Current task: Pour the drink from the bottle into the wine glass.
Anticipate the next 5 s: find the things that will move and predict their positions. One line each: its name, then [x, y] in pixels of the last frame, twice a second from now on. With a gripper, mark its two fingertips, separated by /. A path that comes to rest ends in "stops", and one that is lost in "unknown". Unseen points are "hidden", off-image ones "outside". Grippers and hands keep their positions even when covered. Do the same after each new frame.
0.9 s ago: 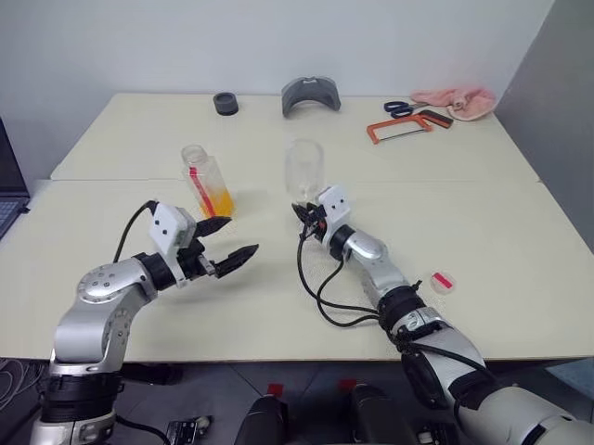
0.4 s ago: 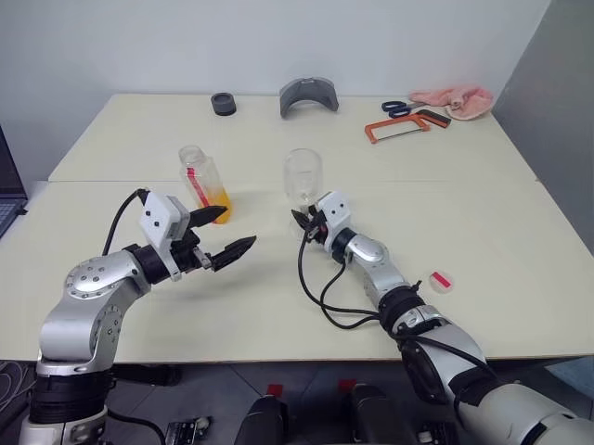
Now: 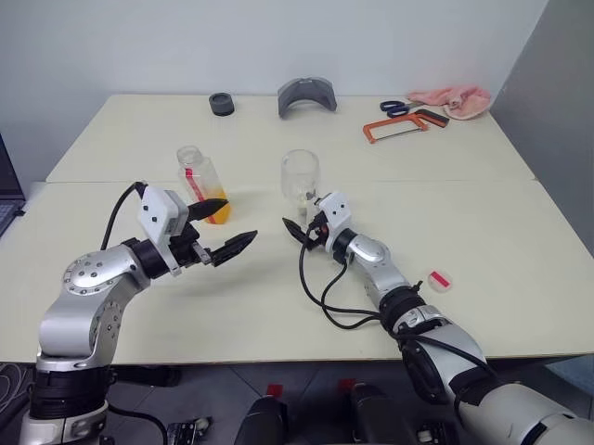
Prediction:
clear bottle with red stripe: [204, 186] [204, 186] [210, 185] [214, 183] [216, 183] [216, 183] [223, 177] [246, 154] [267, 134] [279, 122] [281, 117]
clear wine glass: [301, 189] [301, 189] [305, 189] [310, 190] stops
left gripper: [229, 201]/[258, 231] [226, 192]/[257, 222] [192, 215]/[229, 230] [188, 201]/[224, 211] [194, 187]/[228, 195] [196, 178]/[229, 184] [207, 167]/[236, 174] [242, 139]/[258, 156] [271, 114]/[278, 140] [283, 104]/[281, 134] [287, 98]/[282, 129]
right gripper: [282, 218]/[308, 194] [291, 227]/[316, 207] [316, 273]/[333, 237] [312, 273]/[330, 234] [306, 267]/[326, 228] [305, 263]/[325, 224] [309, 253]/[330, 215] [334, 221]/[357, 187] [352, 197]/[376, 165] [347, 201]/[373, 171] [352, 198]/[378, 166]

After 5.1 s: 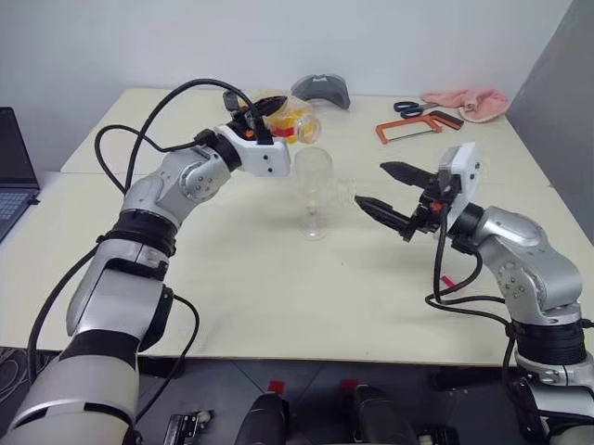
clear bottle with red stripe: [281, 116] [279, 114] [278, 112] [274, 110] [272, 108] [270, 105] [269, 102] [269, 103] [268, 106] [267, 106] [210, 166]
clear wine glass: [314, 190] [314, 190] [314, 190] [314, 190] [314, 190] [314, 190] [314, 190] [314, 190] [314, 190] [311, 190] [299, 191]
left gripper: [288, 96]/[282, 128] [288, 95]/[281, 127] [288, 95]/[280, 126] [284, 92]/[277, 124] [282, 91]/[274, 122] [280, 89]/[273, 120] [281, 87]/[272, 119] [282, 88]/[272, 120] [279, 90]/[271, 121] [263, 89]/[279, 114] [192, 162]/[223, 164]
right gripper: [354, 197]/[380, 165] [351, 196]/[377, 164] [348, 195]/[375, 163] [341, 198]/[368, 168] [336, 203]/[363, 174] [332, 207]/[360, 177] [332, 206]/[360, 177] [332, 207]/[360, 179] [331, 210]/[358, 182] [329, 213]/[356, 182] [297, 247]/[320, 207]

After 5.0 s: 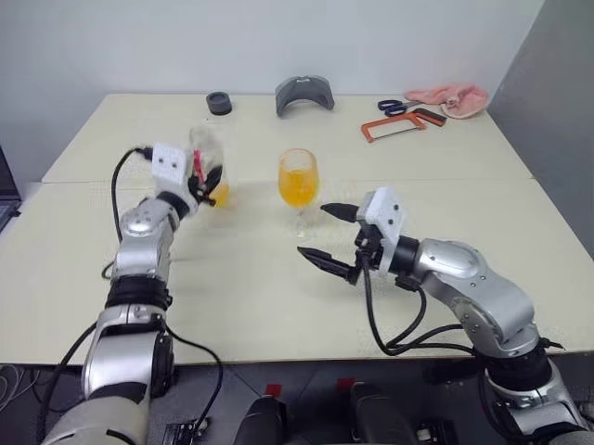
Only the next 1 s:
clear bottle with red stripe: [210, 166] [188, 190] [187, 190]
left gripper: [192, 162]/[223, 164] [170, 181]/[202, 184] [170, 193]/[212, 202]
right gripper: [297, 247]/[320, 207] [275, 245]/[299, 206] [273, 247]/[297, 208]

